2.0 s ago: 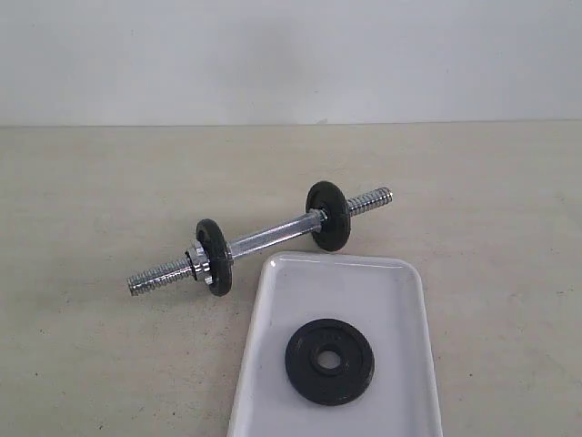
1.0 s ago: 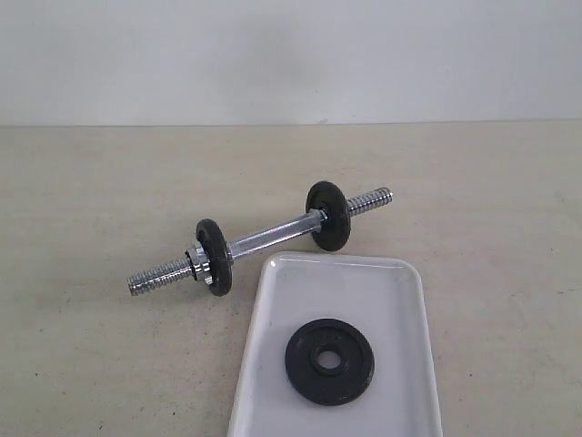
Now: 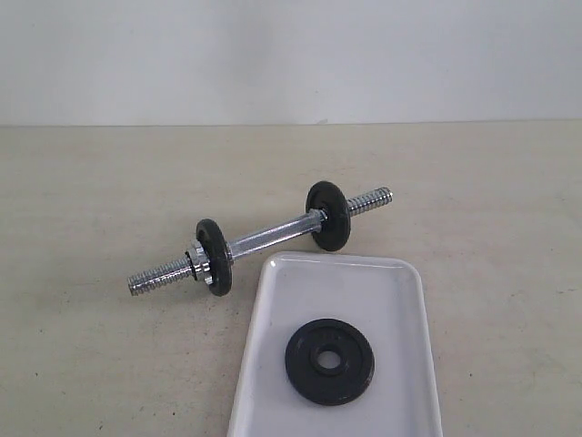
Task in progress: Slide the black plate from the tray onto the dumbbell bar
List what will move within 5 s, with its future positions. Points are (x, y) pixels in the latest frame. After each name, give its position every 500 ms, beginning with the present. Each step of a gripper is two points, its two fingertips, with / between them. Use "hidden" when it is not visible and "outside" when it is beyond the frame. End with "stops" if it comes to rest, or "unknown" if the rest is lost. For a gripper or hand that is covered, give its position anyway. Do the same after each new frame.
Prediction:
robot's left gripper: outside outside outside outside outside outside outside outside outside outside (41, 221)/(67, 279)

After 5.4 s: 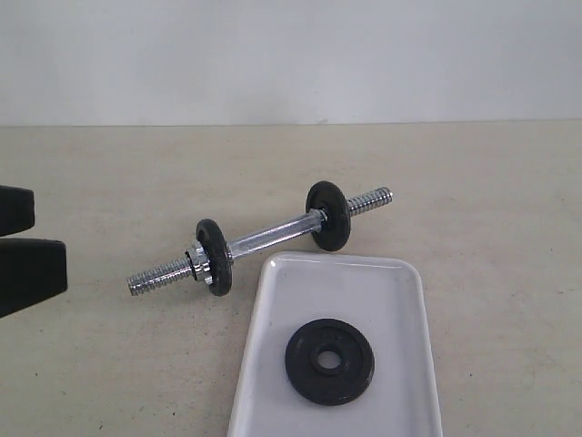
chrome dumbbell bar with plates: (268, 238) (268, 238) (268, 238) (268, 238) (268, 238) (268, 238) (268, 238) (266, 234) (261, 227) (256, 219) (251, 212)
robot's left gripper: (38, 209)/(69, 259) (20, 210)/(71, 248) (57, 206)/(108, 253) (149, 98)/(200, 164) (251, 120)/(304, 174) (270, 174)/(315, 223) (262, 194)/(306, 242) (256, 193)/(300, 241) (265, 190)/(308, 235) (263, 188)/(306, 233) (273, 199)/(296, 224)

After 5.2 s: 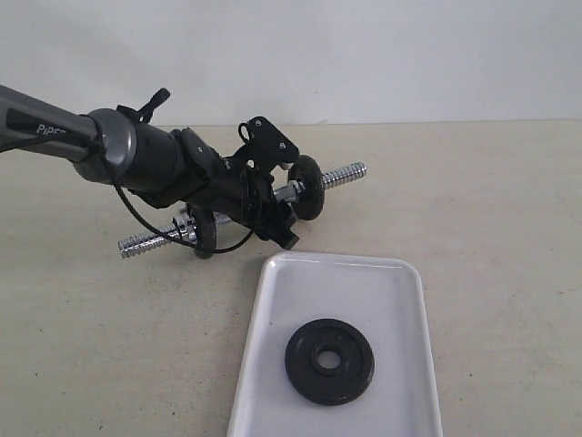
chrome dumbbell bar with plates: (249, 208) (250, 209) (249, 207) (248, 212) (245, 225) (248, 220) (250, 218) (247, 216) (234, 207) (218, 222) (199, 247)
robot's left gripper: (271, 197)/(295, 222) (270, 199)/(293, 223) (269, 198)/(292, 221) (269, 197)/(292, 220) (284, 203)/(295, 216) (288, 210)/(297, 223) (290, 194)/(300, 208) (287, 192)/(295, 206) (265, 183)/(275, 196) (234, 244)/(241, 258) (235, 248)/(240, 263)
robot's right gripper: outside outside outside outside outside outside outside outside outside (567, 426)/outside (550, 368)/outside

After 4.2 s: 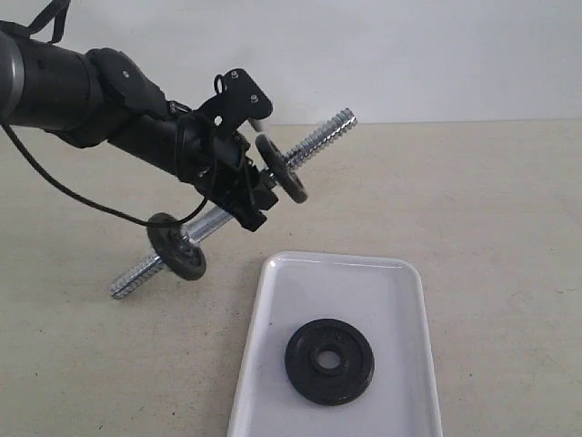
chrome dumbbell bar with plates: (230, 208) (211, 232) (191, 257) (182, 269) stops
robot's left gripper: (261, 189)/(270, 203) (234, 245)/(241, 259) (235, 241)/(241, 256) (232, 249)/(237, 265) stops
robot's right gripper: outside (547, 397)/outside (551, 361)/outside (503, 315)/(561, 185) (414, 286)/(469, 233) (411, 175)/(419, 170) (366, 188)/(455, 165) (309, 294)/(399, 265) (294, 344)/(383, 325) (262, 344)/(352, 336) (223, 341)/(313, 330)

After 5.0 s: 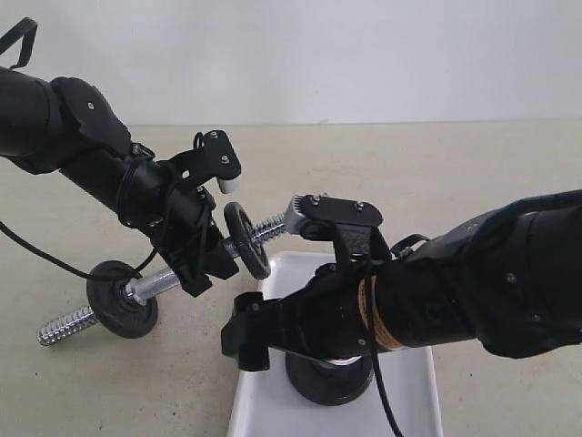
black weight plate: (329, 361) (329, 361) (329, 361) (329, 361) (327, 361) (324, 359) (320, 358) (339, 348) (359, 337) (370, 331) (369, 331)
robot's right gripper: (223, 341)/(313, 330) (231, 366)/(320, 353) (235, 363)/(324, 350) (241, 358)/(329, 345) (233, 364)/(321, 352) (244, 355)/(332, 343) (230, 384)/(317, 368) (260, 357)/(345, 337) (277, 350)/(361, 327) (250, 303)/(338, 282) (248, 299)/(336, 277)

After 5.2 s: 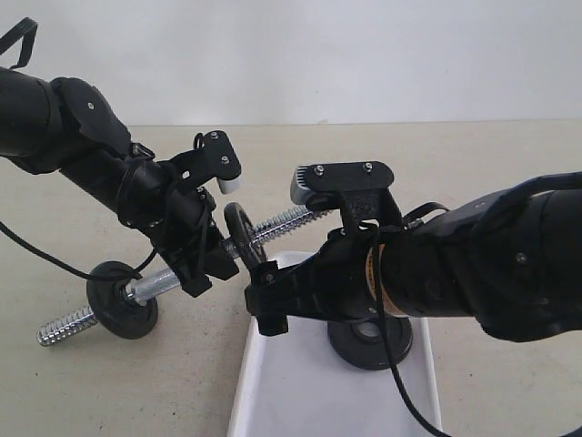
robot's right gripper: (248, 299)/(336, 277) (303, 285)/(389, 255) (325, 317)/(409, 276) (292, 303)/(381, 280) (290, 301)/(380, 281) (290, 301)/(380, 281) (317, 305)/(407, 281) (315, 331)/(399, 301) (331, 334)/(412, 302) (320, 337)/(399, 307) (320, 346)/(400, 321)

